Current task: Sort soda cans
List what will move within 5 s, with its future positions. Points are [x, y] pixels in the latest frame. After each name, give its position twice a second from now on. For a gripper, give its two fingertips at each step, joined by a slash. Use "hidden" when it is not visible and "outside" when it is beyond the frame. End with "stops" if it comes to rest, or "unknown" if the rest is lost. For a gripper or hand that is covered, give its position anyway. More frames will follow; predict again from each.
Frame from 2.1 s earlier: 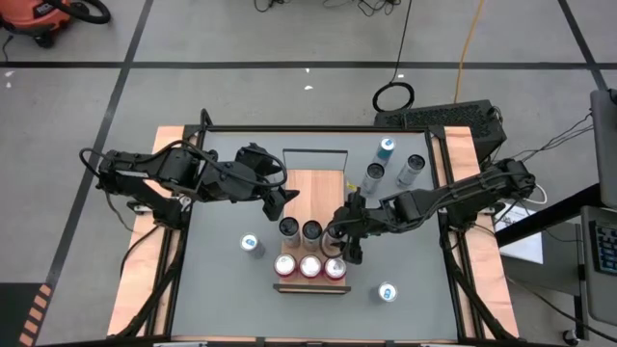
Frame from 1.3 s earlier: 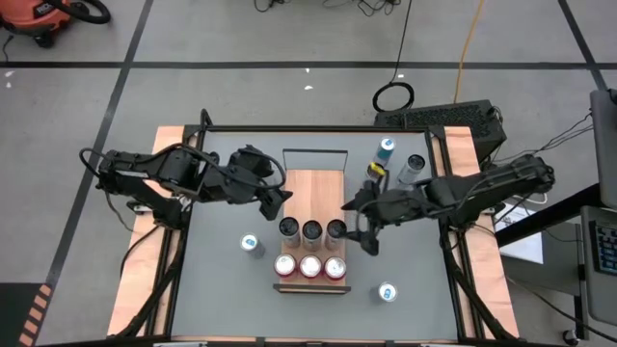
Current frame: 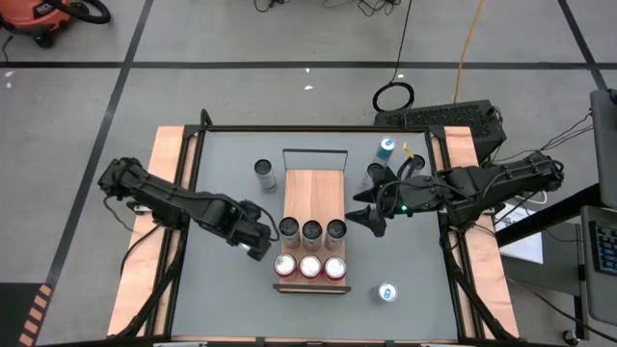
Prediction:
slim silver and blue can: [253, 246] [253, 246] [253, 246] hidden [249, 205] [272, 166] [284, 164] [285, 162] [289, 162] [302, 164] [306, 160]
robot's left gripper: [236, 233]/[257, 247] [237, 234]/[256, 250] [240, 236]/[253, 247] [232, 235]/[244, 243] [227, 196]/[238, 198] [250, 167]/[260, 164] [263, 167]/[272, 163] [263, 166]/[272, 163] [259, 153]/[273, 151] [250, 115]/[265, 131] [259, 123]/[270, 147]
robot's right gripper: [345, 215]/[353, 199] [342, 213]/[350, 199] [342, 208]/[351, 196] [339, 207]/[345, 192] [338, 204]/[343, 178] [310, 183]/[318, 152] [293, 176]/[297, 148] [295, 171]/[297, 156] [299, 171]/[302, 156] [314, 180]/[315, 166] [319, 176]/[317, 165]

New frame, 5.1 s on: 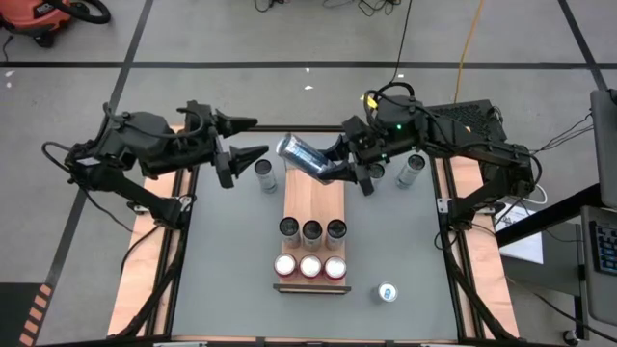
slim silver and blue can: [307, 159] [308, 159] [308, 159] [308, 158] [297, 158] [287, 158] [285, 166] [288, 180] [291, 190] [292, 194] [293, 198]
robot's left gripper: [259, 121]/[270, 146] [278, 120]/[284, 148] [299, 134]/[299, 158] [299, 141]/[299, 155] [298, 141]/[298, 154] [275, 138]/[280, 151] [278, 155]/[283, 168] [283, 168]/[288, 181] [290, 181]/[294, 194] [292, 186]/[296, 199] [292, 188]/[296, 202]
robot's right gripper: [318, 174]/[317, 163] [318, 174]/[316, 164] [318, 174]/[316, 164] [318, 175]/[317, 163] [320, 176]/[320, 160] [342, 187]/[342, 171] [355, 186]/[356, 170] [355, 186]/[357, 171] [354, 184]/[357, 170] stops

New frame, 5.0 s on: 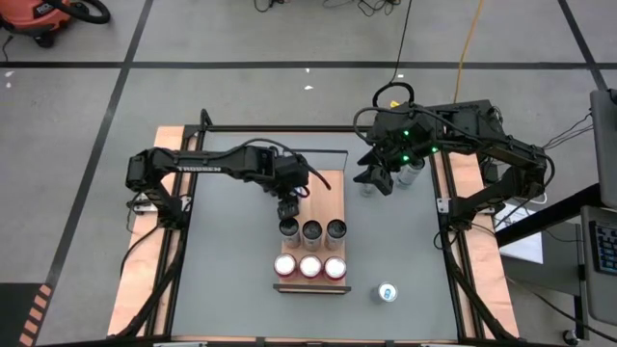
robot's left gripper: [292, 188]/[296, 202] [293, 190]/[296, 203] [294, 189]/[298, 202] [295, 194]/[298, 208] [295, 193]/[298, 207] [297, 188]/[300, 207] [295, 174]/[301, 194] [274, 160]/[282, 179] [271, 155]/[283, 171] [268, 157]/[279, 175] [265, 144]/[277, 161]
robot's right gripper: [353, 180]/[358, 166] [353, 179]/[358, 165] [352, 179]/[357, 165] [352, 179]/[356, 165] [352, 179]/[356, 165] [352, 179]/[356, 165] [351, 176]/[356, 161] [368, 169]/[374, 153] [376, 149]/[382, 134] [376, 147]/[383, 136] [380, 145]/[395, 137]

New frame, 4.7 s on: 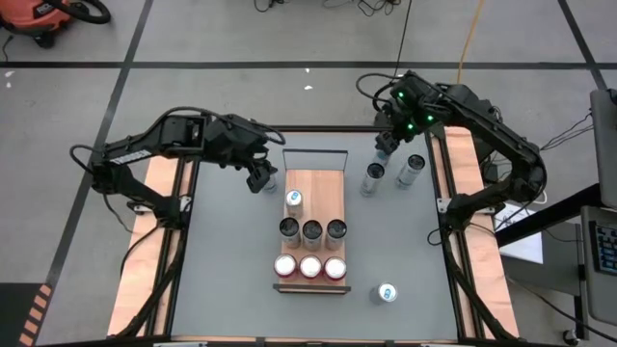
blue Red Bull can: [383, 154] [384, 152] [386, 152] [383, 154] [384, 153] [384, 152] [385, 150] [383, 138] [370, 141] [353, 146] [350, 146]
robot's left gripper: [268, 152]/[278, 170] [265, 144]/[277, 161] [266, 145]/[278, 162] [266, 145]/[277, 162] [266, 146]/[278, 162] [266, 146]/[278, 162] [269, 139]/[281, 155] [287, 120]/[297, 141] [321, 126]/[328, 156] [332, 135]/[337, 164] [335, 144]/[338, 166]
robot's right gripper: [375, 146]/[386, 139] [379, 147]/[396, 139] [379, 151]/[395, 142] [379, 143]/[396, 135] [380, 145]/[396, 136] [381, 152]/[395, 144] [384, 151]/[394, 146] [385, 135]/[396, 134] [380, 140]/[387, 139] [365, 146]/[370, 144] [359, 148]/[364, 146]

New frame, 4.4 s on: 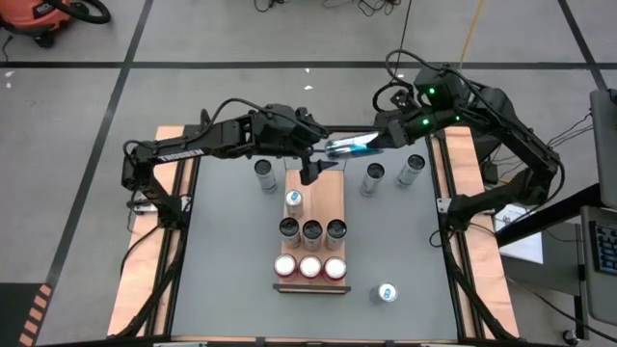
blue Red Bull can: [354, 146] [351, 146] [348, 147] [346, 146] [348, 141] [350, 136] [358, 145] [363, 144] [376, 137] [363, 107] [354, 96]
robot's left gripper: [332, 134]/[337, 162] [335, 142]/[338, 166] [335, 148]/[337, 165] [333, 152]/[334, 167] [343, 157]/[337, 165] [344, 151]/[331, 159] [359, 164]/[347, 171] [360, 162]/[348, 169] [363, 128]/[351, 142] [342, 105]/[347, 133] [325, 103]/[345, 128]
robot's right gripper: [367, 145]/[372, 143] [359, 148]/[364, 146] [359, 148]/[364, 146] [359, 144]/[356, 133] [380, 132]/[359, 112] [387, 138]/[359, 111] [379, 154]/[349, 130] [377, 151]/[358, 137] [391, 132]/[371, 120] [373, 105]/[362, 93] [354, 89]/[353, 80]

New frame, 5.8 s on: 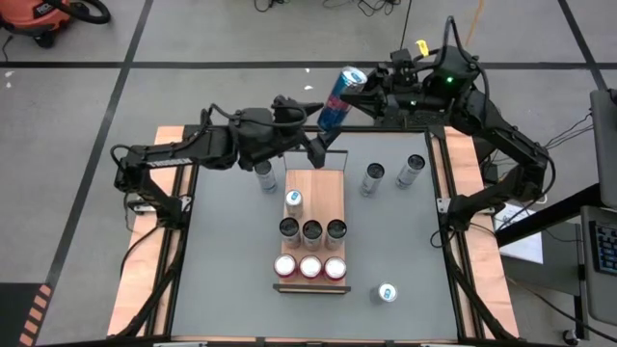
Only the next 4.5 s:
blue Red Bull can: [341, 99] [341, 99] [340, 98] [340, 99] [343, 101] [347, 106] [350, 111] [352, 113] [354, 114] [358, 113]
robot's left gripper: [324, 104]/[343, 127] [326, 109]/[340, 126] [323, 104]/[341, 123] [325, 106]/[339, 122] [326, 109]/[339, 123] [337, 118]/[346, 132] [340, 123]/[348, 139] stops
robot's right gripper: [341, 93]/[340, 85] [339, 94]/[339, 86] [339, 94]/[339, 86] [339, 94]/[339, 86] [339, 95]/[339, 86] [347, 112]/[339, 97] [352, 107]/[342, 92] [354, 109]/[345, 97] [364, 111]/[353, 93] [363, 108]/[355, 94]

